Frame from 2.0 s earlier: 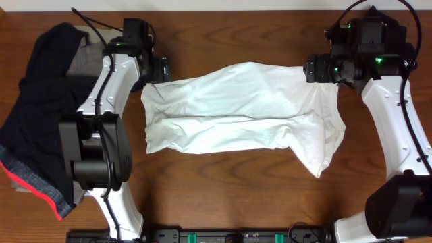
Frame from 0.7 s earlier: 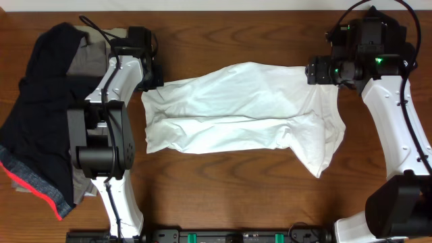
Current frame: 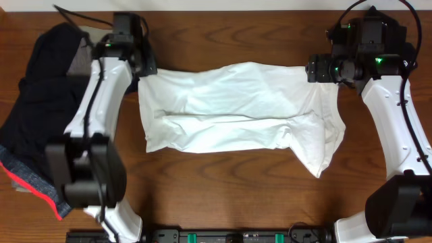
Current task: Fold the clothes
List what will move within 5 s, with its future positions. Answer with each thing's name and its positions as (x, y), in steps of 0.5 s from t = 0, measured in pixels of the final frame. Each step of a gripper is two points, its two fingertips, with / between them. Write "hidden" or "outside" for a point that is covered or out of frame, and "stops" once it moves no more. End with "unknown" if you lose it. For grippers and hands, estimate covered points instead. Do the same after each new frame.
robot's right gripper: (307, 68)/(334, 68) (313, 63)/(338, 65) (327, 65)/(346, 69) (322, 66)/(332, 69) (326, 64)/(326, 64) (316, 100)/(316, 100) (306, 126)/(315, 129) (310, 89)/(327, 94) (306, 96)/(315, 99) (314, 104)/(321, 106) (314, 105)/(319, 106)

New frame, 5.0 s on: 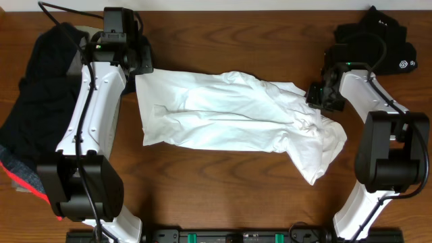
robot's left gripper: (138, 60)/(139, 60) (138, 60)/(139, 60) (138, 60)/(139, 60) (138, 60)/(139, 60) (138, 60)/(139, 60) (138, 60)/(139, 60) (138, 61)/(139, 61) (136, 65)/(142, 65) (130, 75)/(152, 72) (142, 77)/(149, 76) (144, 73)/(145, 73)
robot's right gripper: (314, 105)/(319, 106) (313, 106)/(316, 107) (311, 106)/(311, 106) (314, 80)/(314, 80) (304, 84)/(319, 87) (302, 95)/(312, 98) (305, 92)/(305, 92) (315, 79)/(315, 79) stops

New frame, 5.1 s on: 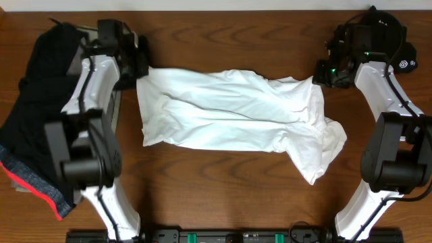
white t-shirt: (242, 114) (238, 97) (240, 95) stops
robot's left gripper: (141, 65)/(141, 65) (133, 50)/(134, 50) (137, 50)/(137, 50) (136, 53)/(139, 53) (138, 54)/(139, 54) (134, 52)/(154, 51) (138, 50)/(155, 50) (135, 38)/(153, 38) (129, 25)/(150, 25) (139, 43)/(156, 43) (146, 48)/(152, 48)
robot's right gripper: (315, 77)/(315, 77) (324, 54)/(324, 54) (322, 35)/(322, 35) (322, 39)/(322, 39) (321, 42)/(321, 42) (321, 43)/(321, 43) (321, 44)/(321, 44) (321, 45)/(321, 45) stops

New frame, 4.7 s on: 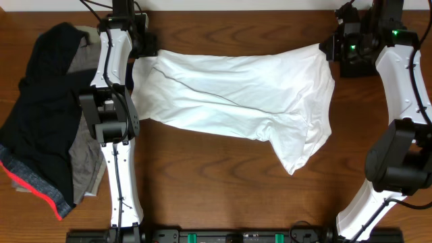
white t-shirt: (241, 95) (241, 95) (236, 90) (236, 94) (239, 102) (242, 108) (246, 110) stops
robot's left gripper: (141, 49)/(157, 49) (147, 48)/(151, 48) (137, 28)/(138, 28) (141, 44)/(141, 44) (137, 61)/(138, 61) (139, 76)/(140, 76) (140, 91)/(143, 91) (124, 76)/(152, 76) (119, 77)/(124, 75) (129, 80)/(132, 79) (100, 32)/(112, 29)
robot's right gripper: (320, 46)/(320, 46) (321, 47)/(321, 47) (321, 48)/(321, 48) (319, 55)/(319, 55) (323, 68)/(323, 68) (315, 100)/(315, 100) (316, 115)/(319, 116) (307, 109)/(331, 115) stops

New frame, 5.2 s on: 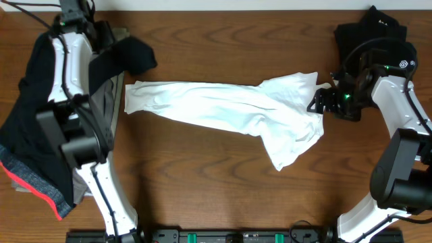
white t-shirt: (248, 111) (248, 111) (248, 111) (248, 111) (249, 112) (243, 112) (221, 107) (232, 109) (238, 110) stops
robot's left gripper: (92, 42)/(111, 36) (107, 73)/(129, 65) (120, 89)/(140, 84) (127, 98)/(147, 94) (141, 99)/(153, 97) (140, 105)/(141, 104) (128, 84)/(129, 84) (180, 88)/(181, 89) (208, 99)/(208, 99) (205, 96)/(231, 106) (177, 85)/(200, 87)

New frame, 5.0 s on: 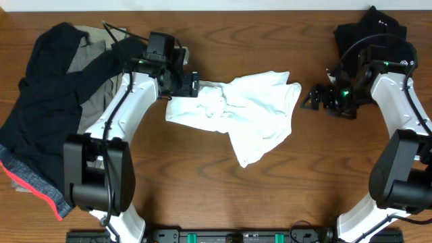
white t-shirt: (238, 110) (238, 110) (238, 110) (238, 110) (238, 110) (238, 110) (236, 110) (237, 111) (256, 113) (274, 108) (243, 99)
robot's left gripper: (177, 85)/(200, 87) (207, 91)/(218, 92) (236, 93)/(247, 94) (190, 71)/(211, 64) (157, 72)/(179, 65) (155, 75)/(177, 67) (154, 76)/(177, 68) (154, 76)/(177, 69) (154, 78)/(177, 71) stops
robot's right gripper: (302, 105)/(327, 113) (302, 105)/(327, 112) (302, 105)/(327, 112) (300, 104)/(323, 113) (276, 110)/(298, 122) (260, 116)/(283, 124) (264, 114)/(275, 118) (267, 119)/(267, 119) (297, 118)/(297, 118) (314, 100)/(314, 100) (240, 85)/(240, 85)

